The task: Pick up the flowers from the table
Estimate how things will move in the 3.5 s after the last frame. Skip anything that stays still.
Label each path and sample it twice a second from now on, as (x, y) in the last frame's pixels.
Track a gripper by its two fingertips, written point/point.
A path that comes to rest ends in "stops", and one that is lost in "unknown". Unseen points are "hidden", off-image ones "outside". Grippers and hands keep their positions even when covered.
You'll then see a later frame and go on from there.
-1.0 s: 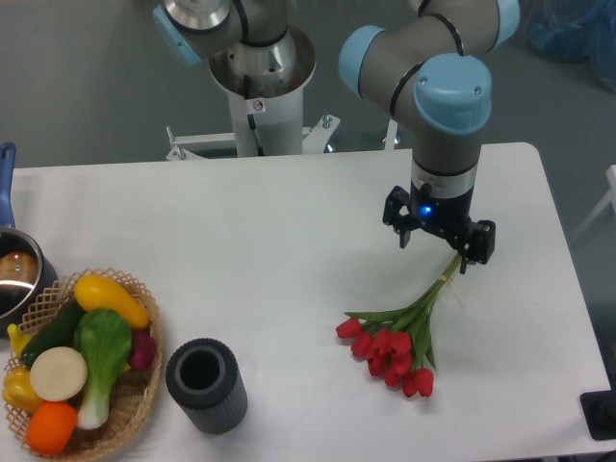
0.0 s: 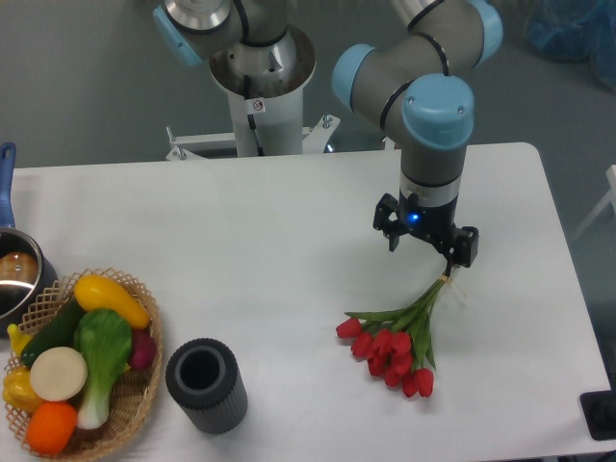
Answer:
bunch of red tulips: (404, 332) (404, 332) (404, 332) (403, 331) (403, 330) (413, 328) (432, 324) (452, 320)
gripper: (448, 270)/(396, 248) (429, 290)/(381, 266) (444, 323)/(397, 299) (435, 334)/(389, 308) (408, 326)/(403, 323) (417, 322)/(412, 319) (448, 311)/(442, 308) (460, 306)/(453, 303)

